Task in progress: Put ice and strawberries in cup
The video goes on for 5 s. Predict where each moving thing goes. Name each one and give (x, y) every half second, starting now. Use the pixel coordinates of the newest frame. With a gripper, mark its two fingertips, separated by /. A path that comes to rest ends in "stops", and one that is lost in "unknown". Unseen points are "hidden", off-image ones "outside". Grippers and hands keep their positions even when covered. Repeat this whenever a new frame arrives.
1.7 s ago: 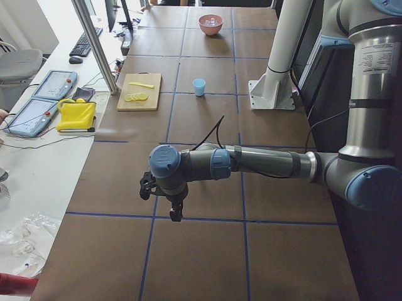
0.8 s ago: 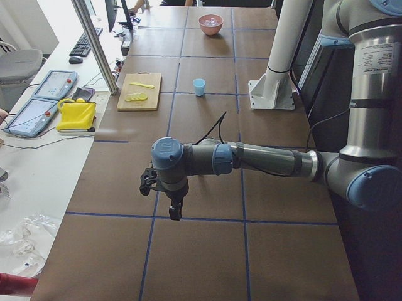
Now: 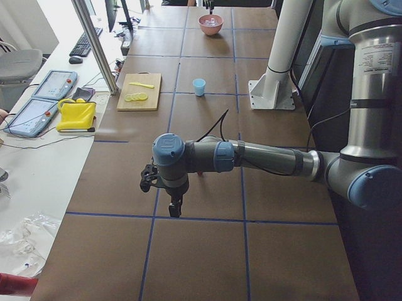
clear ice cube: (214, 23) (214, 23) (214, 23) (214, 23) (214, 22) (213, 20) (209, 13) (205, 20) (200, 37) (196, 53) (197, 70)
robot's right gripper: (211, 13)/(207, 8) (213, 16)/(210, 12) (215, 18)/(212, 14) (215, 19)/(212, 16) (215, 20)/(213, 17) (213, 19)/(212, 18) (210, 12)/(209, 11) (204, 11)/(203, 10) (196, 25)/(197, 24) (195, 52)/(196, 51) (195, 69)/(196, 68)

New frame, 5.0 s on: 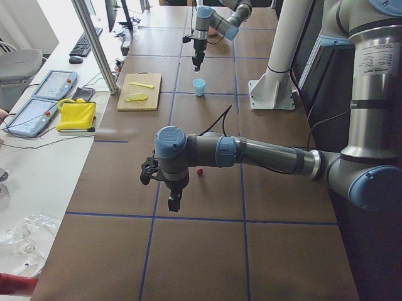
robot's right gripper: (195, 70)/(196, 69) (197, 78)/(198, 76) (196, 79)/(200, 76) (191, 66)/(195, 63) (194, 33)/(197, 31) (207, 19)/(209, 15) (212, 21)/(215, 16) stops

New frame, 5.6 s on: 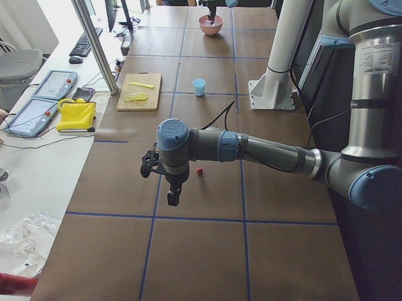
clear ice cube: (211, 23) (208, 21) (204, 31) (200, 49) (198, 65) (199, 75) hidden hidden hidden hidden hidden
robot's right gripper: (212, 23)/(213, 21) (210, 21)/(211, 19) (199, 21)/(200, 21) (195, 42)/(197, 41) (196, 68)/(198, 68) (197, 75)/(199, 74) (195, 75)/(199, 73) (189, 54)/(194, 53) (197, 30)/(201, 28) (209, 20)/(210, 15) (212, 18)/(211, 12)

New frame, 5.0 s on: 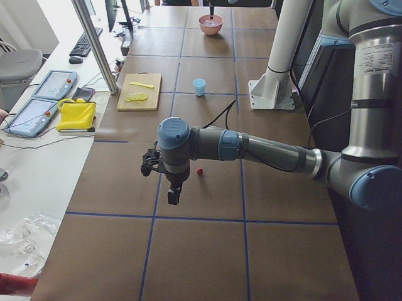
clear ice cube: (207, 23) (207, 23) (207, 23) (207, 23) (207, 23) (207, 23) (202, 28) (197, 32) (193, 39) (195, 54) (197, 69)
robot's right gripper: (211, 18)/(211, 12) (209, 19)/(209, 14) (207, 21)/(207, 15) (207, 22)/(207, 16) (207, 23)/(207, 18) (207, 23)/(207, 20) (207, 21)/(206, 20) (199, 20)/(199, 19) (192, 40)/(193, 40) (192, 67)/(194, 67) (195, 76)/(197, 75)

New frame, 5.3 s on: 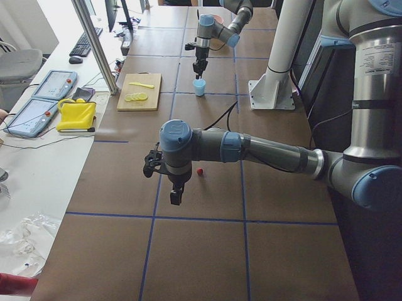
robot's left gripper: (179, 201)/(185, 179) (179, 201)/(185, 179) (183, 194)/(188, 172) (186, 183)/(191, 163) (191, 177)/(196, 161) (196, 177)/(200, 162) (197, 178)/(201, 164) (198, 178)/(202, 165) (200, 174)/(201, 169) (195, 149)/(196, 144) (195, 101)/(196, 96)
robot's right gripper: (196, 78)/(198, 77) (195, 79)/(200, 77) (187, 62)/(194, 60) (187, 23)/(193, 21) (194, 14)/(197, 11) stops

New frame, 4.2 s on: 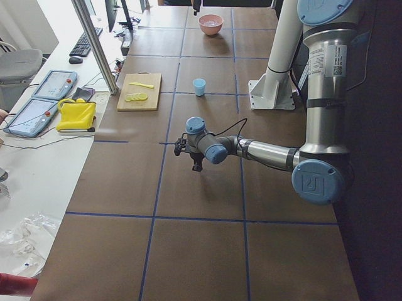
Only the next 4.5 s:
robot's left gripper: (199, 170)/(201, 165) (192, 131)/(193, 126) (195, 91)/(196, 86) (196, 80)/(196, 76) (197, 80)/(197, 76) (197, 82)/(198, 72) (187, 91)/(189, 80) (160, 128)/(164, 116) (143, 166)/(152, 153) (156, 188)/(164, 171)
robot's right gripper: (195, 14)/(198, 11) (195, 13)/(198, 10) (195, 13)/(198, 10) (195, 14)/(198, 10) (195, 14)/(198, 10) (195, 14)/(198, 10) (195, 13)/(197, 9) (193, 8)/(195, 4) (193, 8)/(194, 3) (196, 6)/outside

